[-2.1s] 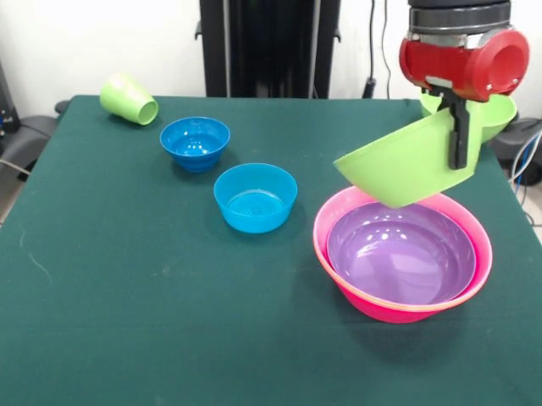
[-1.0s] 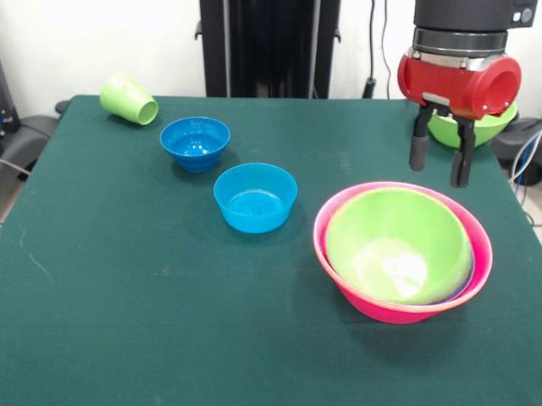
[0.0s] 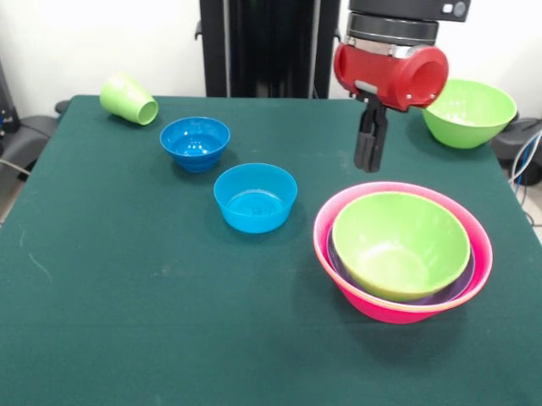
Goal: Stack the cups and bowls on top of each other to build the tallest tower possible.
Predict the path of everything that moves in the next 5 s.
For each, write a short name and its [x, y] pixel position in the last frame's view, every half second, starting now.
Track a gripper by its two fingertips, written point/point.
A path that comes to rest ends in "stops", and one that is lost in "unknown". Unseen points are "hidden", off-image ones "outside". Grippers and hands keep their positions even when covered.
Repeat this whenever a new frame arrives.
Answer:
gripper: [368, 169]/[368, 169] [359, 159]/[359, 159] [367, 134]/[367, 134] [426, 115]/[426, 115] [448, 112]/[415, 102] [388, 111]/[361, 100] [315, 100]/[295, 88] [254, 100]/[242, 89] [229, 110]/[219, 100] [232, 114]/[218, 107] [225, 107]/[210, 103]

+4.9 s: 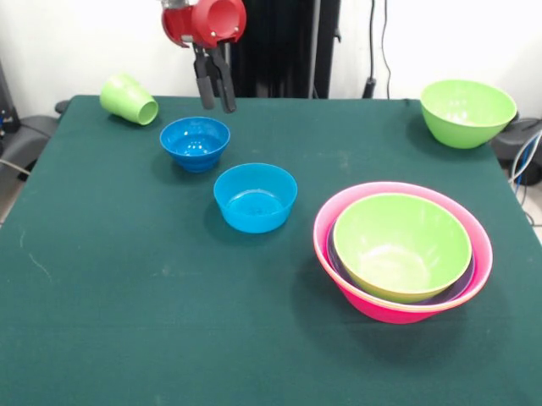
gripper: [227, 109]/[211, 106] [223, 98]/[208, 97] [224, 94]/[208, 94] [212, 91]/[197, 92] [197, 81]/[182, 83] [184, 71]/[169, 76] [177, 66]/[162, 73] [169, 74]/[155, 81] [144, 86]/[130, 95] [124, 78]/[110, 87] [105, 71]/[93, 80]

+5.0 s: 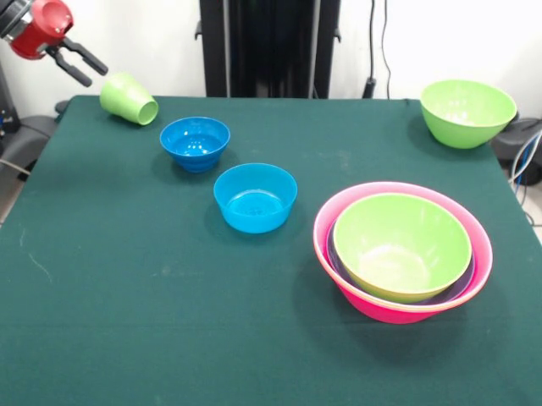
gripper: [105, 71]/[92, 80] [106, 74]/[95, 83] [110, 79]/[102, 88] [114, 94]/[107, 102] [112, 92]/[104, 102] [105, 90]/[98, 100] [92, 91]/[86, 100] [83, 85]/[77, 94] [86, 74]/[81, 84] [103, 67]/[99, 76] [126, 76]/[123, 85]

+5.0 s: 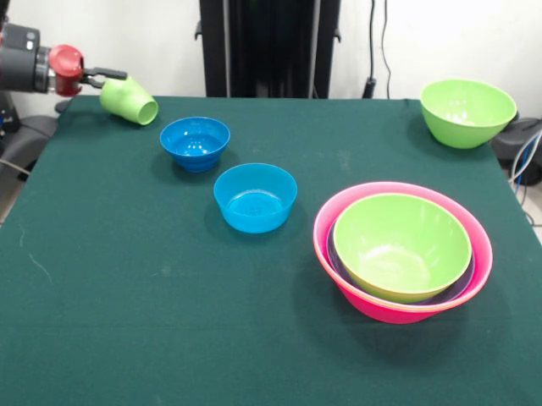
light green cup: [129, 99] [135, 97] [136, 97] [131, 102] [106, 118] [69, 130] [58, 128] [76, 125] [107, 113] [176, 96] [256, 89]
gripper: [130, 78]/[128, 87] [145, 86]/[144, 94] [143, 91]/[143, 91] [142, 94]/[142, 94] [113, 118]/[113, 118] [79, 126]/[79, 126] [87, 121]/[87, 121] [106, 125]/[106, 125] [142, 116]/[142, 116] [212, 100]/[212, 100] [304, 102]/[304, 102]

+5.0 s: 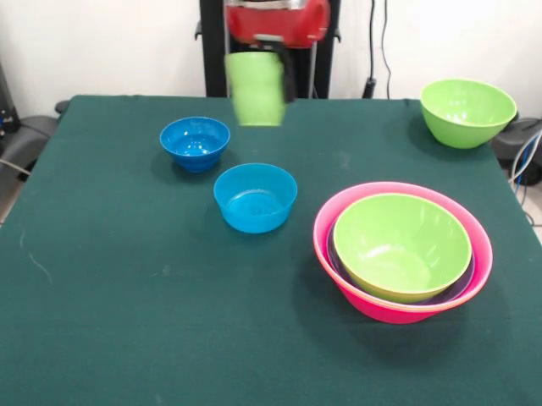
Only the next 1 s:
light green cup: [256, 89] [318, 113] [307, 165]
gripper: [288, 100]/[288, 100] [343, 125]/[343, 125] [331, 177]/[331, 177]

